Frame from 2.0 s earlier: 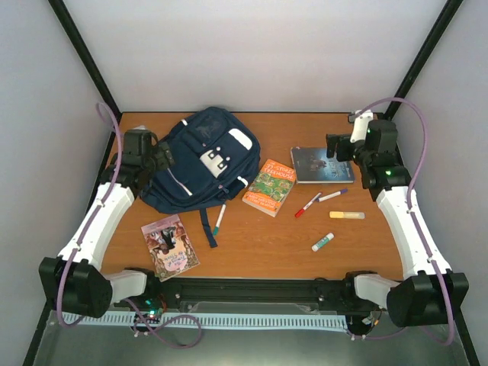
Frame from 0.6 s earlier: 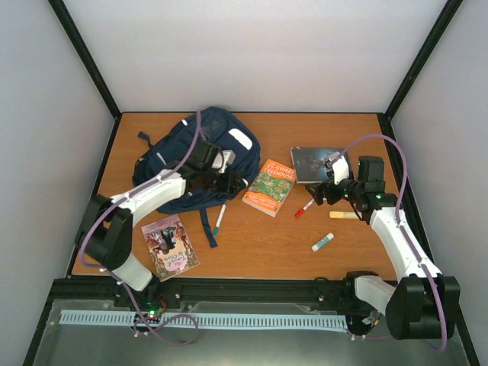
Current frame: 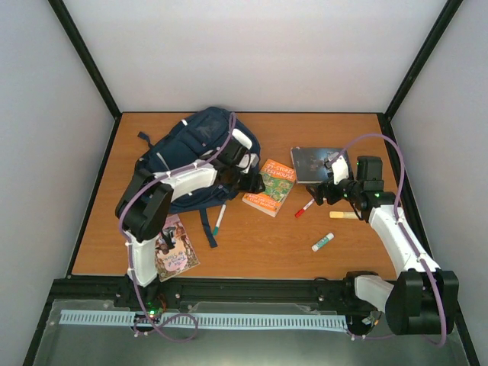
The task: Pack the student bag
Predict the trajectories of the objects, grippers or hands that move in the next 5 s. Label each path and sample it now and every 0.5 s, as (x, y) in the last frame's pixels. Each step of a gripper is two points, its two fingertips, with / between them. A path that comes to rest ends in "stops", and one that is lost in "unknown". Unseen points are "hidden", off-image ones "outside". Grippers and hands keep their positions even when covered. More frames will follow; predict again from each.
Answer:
navy blue backpack: (201, 162) (201, 162) (201, 162) (201, 162) (201, 162) (201, 162) (206, 161) (217, 160) stops
orange paperback book: (269, 188) (273, 188) (281, 191) stops
white marker with green cap: (219, 220) (219, 220) (219, 220) (219, 220) (219, 220) (219, 220) (224, 219) (241, 217) (242, 217) (242, 217) (246, 215)
robot's left gripper: (250, 189)/(265, 190) (251, 192)/(267, 195) (266, 207)/(281, 212) (232, 176)/(252, 181) (160, 174)/(182, 164) (145, 189)/(163, 176) (166, 192)/(180, 183) (188, 195)/(204, 186) (169, 189)/(188, 178) (165, 204)/(184, 192) (167, 210)/(185, 198)
robot's right gripper: (307, 187)/(329, 175) (307, 187)/(328, 176) (307, 188)/(328, 176) (307, 188)/(328, 176) (307, 188)/(328, 176) (305, 189)/(324, 177) (300, 194)/(315, 183) (293, 188)/(307, 177) (272, 184)/(282, 175) (247, 208)/(254, 197) (241, 222)/(246, 212)

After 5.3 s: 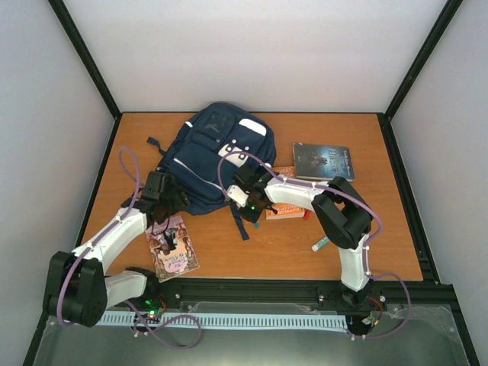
navy blue backpack: (219, 159) (219, 159) (219, 159) (219, 159) (218, 158) (216, 159) (212, 167) stops
white marker with green cap: (249, 213) (266, 225) (284, 237) (288, 239) stops
robot's left gripper: (168, 210)/(186, 198) (170, 211)/(188, 198) (172, 206)/(191, 193) (163, 196)/(181, 179) (173, 195)/(180, 186) (196, 195)/(197, 193) (217, 218)/(220, 216) (206, 221)/(222, 212) (179, 232)/(203, 222) (155, 235)/(180, 222) (147, 237)/(171, 222)
robot's right gripper: (245, 218)/(249, 212) (270, 237)/(271, 234) (287, 243)/(291, 229) (254, 191)/(265, 176) (252, 183)/(262, 172) (253, 171)/(263, 161) (252, 166)/(262, 157) (255, 162)/(267, 153) (256, 177)/(268, 166) (250, 233)/(254, 217) (252, 231)/(256, 214)

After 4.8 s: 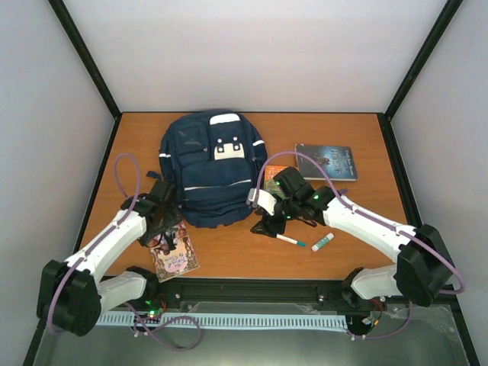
navy blue backpack: (213, 168) (213, 168) (211, 161) (209, 155) (211, 151) stops
pink illustrated book: (172, 248) (172, 247) (176, 243) (182, 240) (199, 236) (206, 235) (206, 235) (205, 235) (204, 235) (202, 234) (197, 231)
robot's left gripper: (146, 235)/(171, 220) (152, 237)/(175, 223) (160, 231)/(183, 219) (165, 231)/(188, 221) (187, 233)/(212, 228) (177, 241)/(198, 231) (182, 241)/(195, 233) (186, 238)/(192, 235) (186, 239)/(191, 236) (184, 236)/(188, 233) (183, 235)/(186, 232)
robot's right gripper: (252, 231)/(256, 214) (252, 230)/(256, 216) (232, 225)/(235, 219) (226, 209)/(231, 203) (244, 202)/(253, 192) (243, 221)/(250, 214) (236, 226)/(243, 221) (229, 232)/(236, 227) (220, 232)/(226, 230) (216, 231)/(223, 231) (211, 222)/(215, 222)

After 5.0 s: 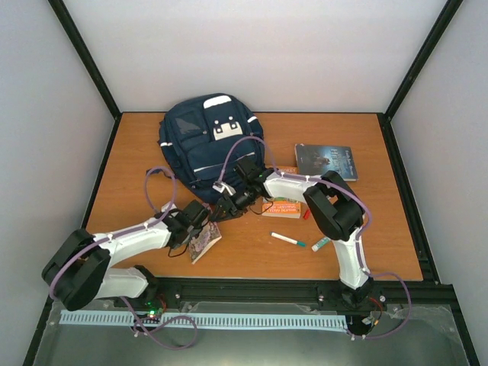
pink illustrated book: (197, 231) (204, 232) (222, 231) (241, 230) (248, 231) (252, 235) (244, 214) (229, 175) (216, 142) stops
robot's left gripper: (183, 234)/(186, 232) (187, 234)/(191, 230) (183, 243)/(200, 232) (205, 217)/(223, 219) (233, 216)/(241, 226) (239, 228)/(241, 232) (243, 215)/(243, 216) (218, 170)/(218, 170) (200, 156)/(200, 156) stops
robot's right gripper: (210, 221)/(215, 221) (209, 233)/(213, 233) (220, 231)/(221, 230) (245, 236)/(245, 235) (260, 234)/(260, 232) (263, 237)/(263, 236) (268, 221)/(266, 209) (279, 172)/(285, 166) (259, 151)/(264, 151) (236, 144)/(240, 148) (232, 137)/(234, 143)

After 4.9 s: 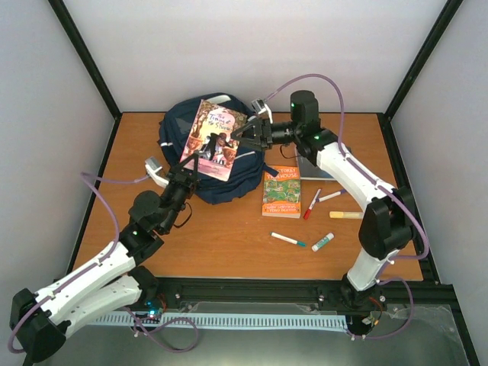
pink illustrated book: (214, 140) (217, 140) (230, 147) (245, 177) (245, 185) (245, 185) (246, 178) (245, 175) (268, 176) (290, 177) (293, 179)
robot's left gripper: (197, 156)/(197, 156) (199, 157)/(199, 157) (181, 170)/(197, 157) (189, 179)/(215, 182) (227, 182)/(238, 188) (238, 182)/(238, 182) (239, 174)/(239, 174) (237, 171)/(237, 171) (226, 168)/(237, 171) (223, 165)/(236, 169) (237, 177)/(248, 181)
robot's right gripper: (231, 137)/(234, 143) (233, 134)/(234, 135) (248, 138)/(248, 138) (261, 172)/(262, 171) (262, 180)/(262, 180) (260, 175)/(260, 174) (261, 190)/(259, 182) (262, 189)/(261, 186) (272, 174)/(272, 174) (302, 195)/(303, 195) (305, 191)/(305, 191)

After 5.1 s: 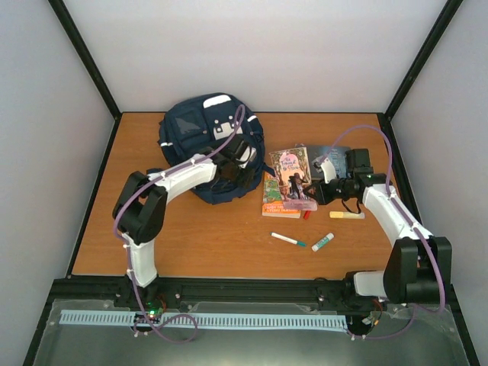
navy blue backpack: (212, 148) (211, 151) (209, 155) (209, 166) (210, 176) (210, 177) (211, 174) (211, 172) (211, 172) (212, 173) (214, 175)
pink illustrated book: (294, 179) (293, 180) (292, 181) (289, 182) (286, 183) (283, 189) (281, 196) (279, 203) (260, 212) (247, 218) (244, 223)
robot's left gripper: (241, 178)/(252, 182) (245, 177)/(248, 178) (229, 185)/(229, 185) (227, 212)/(227, 212) (217, 215)/(229, 222) (221, 219)/(226, 223) (225, 203)/(225, 203) (223, 174)/(223, 174) (222, 172)/(222, 172) (220, 167)/(220, 167) (215, 158)/(215, 158)
robot's right gripper: (305, 191)/(305, 191) (304, 192)/(305, 192) (302, 193)/(303, 193) (295, 198)/(296, 197) (296, 195)/(297, 194) (297, 195)/(297, 195) (294, 193)/(295, 192) (289, 203)/(289, 203) (274, 221)/(274, 221) (253, 221)/(253, 221) (260, 232)/(260, 232)

